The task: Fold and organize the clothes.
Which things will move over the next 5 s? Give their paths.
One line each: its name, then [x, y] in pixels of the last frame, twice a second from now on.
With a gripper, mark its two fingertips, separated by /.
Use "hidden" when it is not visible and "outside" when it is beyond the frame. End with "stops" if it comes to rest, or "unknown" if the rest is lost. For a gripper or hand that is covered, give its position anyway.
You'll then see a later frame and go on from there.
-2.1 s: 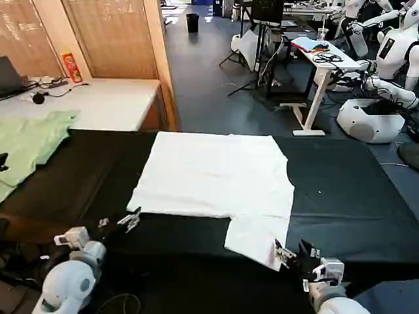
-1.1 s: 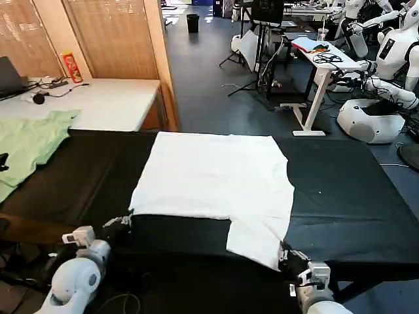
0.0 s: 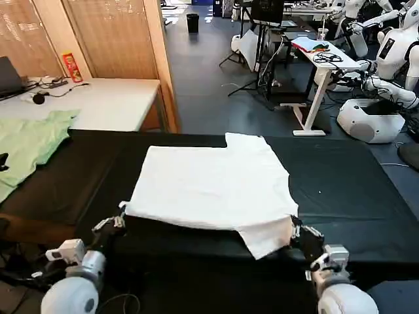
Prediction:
white T-shirt: [216, 191] [214, 181] [214, 178] [214, 178] [212, 182] [209, 192] [206, 202] [204, 207] stops
robot's left gripper: [126, 206]/[126, 206] [130, 192]/[130, 192] [122, 185]/[143, 182] [121, 191]/[142, 188] [125, 202]/[135, 200] [128, 206]/[128, 206] [118, 226]/[118, 226] [96, 243]/[121, 243] [100, 197]/[124, 196] [118, 165]/[138, 163] [126, 165]/[144, 163]
robot's right gripper: [291, 200]/[292, 200] [285, 186]/[285, 186] [269, 186]/[289, 184] [275, 203]/[297, 200] [282, 212]/[288, 212] [287, 221]/[289, 221] [291, 241]/[293, 241] [281, 247]/[306, 243] [284, 172]/[306, 168] [262, 148]/[280, 146] [248, 154]/[265, 152]

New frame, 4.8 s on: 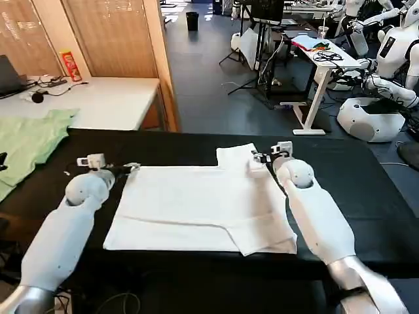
white T-shirt: [204, 207] [204, 207] [204, 206] [204, 206] [202, 211] [201, 218] stops
robot's left gripper: [124, 162]/[143, 160] [131, 166]/[144, 164] [138, 166]/[141, 166] [133, 161]/[137, 161] [127, 170]/[131, 170] [118, 191]/[122, 192] [112, 211]/[118, 211] [102, 212]/[126, 213] [110, 191]/[131, 188] [124, 195]/[130, 194] [126, 191]/[127, 191]
robot's right gripper: [251, 153]/[268, 150] [251, 157]/[260, 156] [255, 157]/[255, 157] [259, 149]/[260, 149] [271, 173]/[272, 172] [273, 198]/[274, 198] [274, 209]/[275, 208] [276, 203]/[298, 198] [273, 183]/[293, 181] [267, 187]/[281, 186] [280, 187]/[281, 187]

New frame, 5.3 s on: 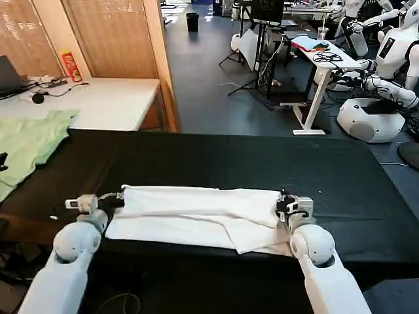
white T-shirt: [203, 218] [203, 218] [203, 218] [203, 218] [194, 217] [182, 215] [160, 211] [179, 212] [192, 214] stops
robot's left gripper: [117, 188]/[137, 186] [108, 185]/[128, 183] [113, 193]/[132, 187] [114, 204]/[134, 201] [127, 209]/[131, 209] [123, 204]/[123, 204] [86, 192]/[86, 192] [162, 193]/[162, 193] [217, 197]/[217, 197] [212, 197]/[235, 202] [228, 194]/[250, 198]
robot's right gripper: [275, 187]/[289, 187] [274, 188]/[295, 186] [271, 192]/[293, 190] [270, 193]/[291, 190] [269, 192]/[291, 190] [271, 191]/[293, 188] [269, 193]/[291, 191] [275, 200]/[297, 198] [275, 203]/[297, 201] [273, 203]/[295, 201] [260, 198]/[282, 193]

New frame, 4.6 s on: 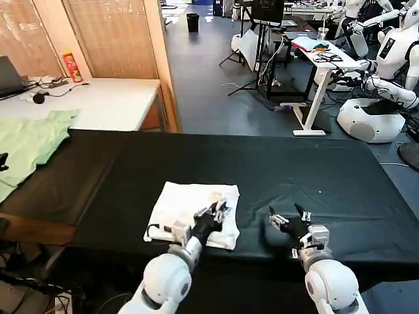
white T-shirt: [194, 215] [194, 215] [194, 215] [195, 215] [195, 215] [201, 213] [201, 213] [202, 213] [175, 208] [119, 194] [127, 195]
robot's left gripper: [213, 199]/[235, 204] [220, 185]/[243, 190] [167, 184]/[189, 188] [159, 189]/[181, 193] [156, 195]/[179, 198] [151, 197]/[174, 199] [153, 197]/[173, 195] [167, 201]/[167, 201] [160, 199]/[160, 199] [92, 177]/[92, 177] [123, 173]/[123, 173]
robot's right gripper: [272, 203]/[294, 201] [253, 198]/[274, 193] [232, 200]/[252, 192] [226, 199]/[236, 197] [234, 194]/[236, 194] [243, 195]/[246, 194] [238, 193]/[259, 190] [240, 192]/[262, 189] [244, 191]/[267, 188] [242, 192]/[264, 188] [243, 198]/[266, 194]

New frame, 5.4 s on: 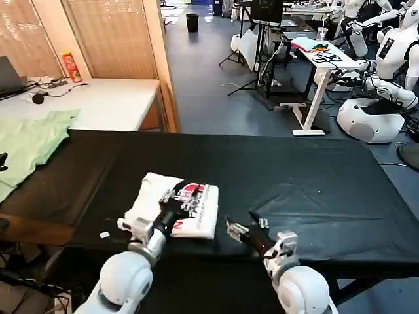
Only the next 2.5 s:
white T-shirt: [174, 207] [175, 209] [196, 205] [209, 203] [214, 202] [219, 201]
robot's left gripper: [178, 181]/[201, 188] [177, 184]/[200, 191] [168, 188]/[192, 194] [157, 191]/[181, 196] [146, 202]/[170, 204] [129, 221]/[154, 223]
robot's right gripper: [231, 211]/[252, 207] [212, 208]/[232, 205] [219, 208]/[219, 208] [247, 194]/[266, 194] [272, 193]/[296, 190] [288, 238]/[316, 235]

